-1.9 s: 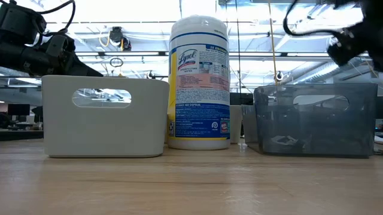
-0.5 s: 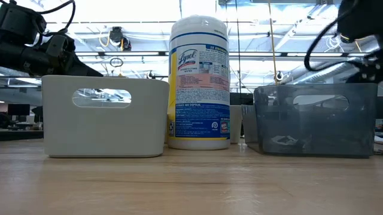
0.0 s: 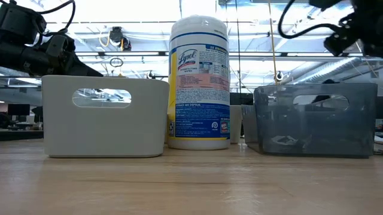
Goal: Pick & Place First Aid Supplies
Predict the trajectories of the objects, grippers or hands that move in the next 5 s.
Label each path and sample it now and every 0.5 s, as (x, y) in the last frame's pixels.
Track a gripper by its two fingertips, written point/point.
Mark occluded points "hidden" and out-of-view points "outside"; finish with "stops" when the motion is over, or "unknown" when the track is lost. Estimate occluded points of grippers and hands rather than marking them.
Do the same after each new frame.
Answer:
robot's right gripper: outside (341, 77)/(341, 77) (266, 80)/(266, 80) (234, 91)/(234, 91) (224, 106)/(224, 106) (220, 105)/(221, 108) (221, 88)/(229, 90) (232, 86)/(244, 86) (297, 76)/(312, 76) outside outside

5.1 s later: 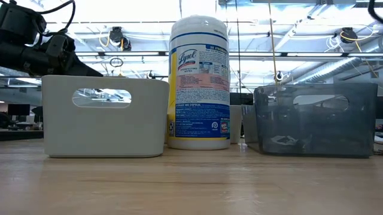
robot's right gripper: outside outside outside outside outside outside outside (314, 71)/(314, 71) (226, 79)/(226, 79) (207, 108)/(207, 108) (210, 107)/(212, 110)

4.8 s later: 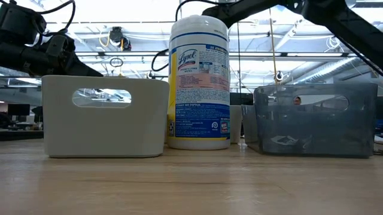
robot's right gripper: (208, 108)/(209, 109) (203, 87)/(209, 92) (226, 87)/(239, 89) (269, 84)/(284, 86) (357, 60)/(372, 65) outside outside outside outside outside (329, 62)/(329, 62)

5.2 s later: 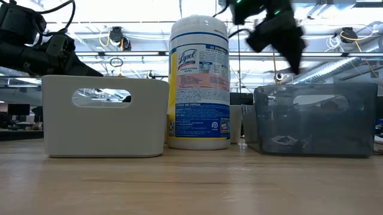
robot's right gripper: (299, 73)/(299, 73) (241, 80)/(241, 80) (222, 103)/(222, 104) (218, 100)/(223, 105) (222, 82)/(235, 85) (239, 72)/(255, 74) (319, 54)/(341, 54) outside outside outside outside

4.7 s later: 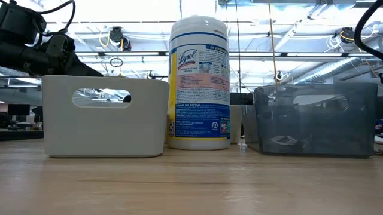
robot's right gripper: outside outside outside (321, 76)/(321, 76) (239, 86)/(239, 86) (222, 105)/(222, 105) (220, 106)/(220, 108) (217, 87)/(227, 90) (252, 86)/(266, 87) (297, 72)/(317, 73) outside

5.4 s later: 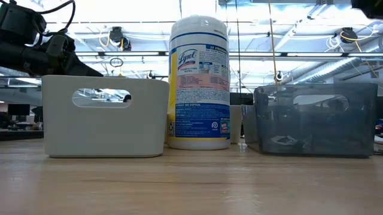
white plastic bin with handle slots: (105, 116) (105, 116) (105, 116) (105, 116) (105, 116) (101, 116) (98, 116) stops
Lysol wipes canister: (199, 83) (199, 83) (199, 83) (199, 83) (199, 83) (189, 83) (184, 85) stops
white first aid packet: hidden hidden hidden hidden (355, 66) (307, 77) (250, 84) hidden hidden hidden hidden
robot's right gripper: outside outside outside outside outside (330, 81)/(330, 81) (268, 89)/(268, 89) (225, 94)/(225, 94) (219, 110)/(219, 111) (216, 108)/(221, 110) (238, 90)/(246, 92)

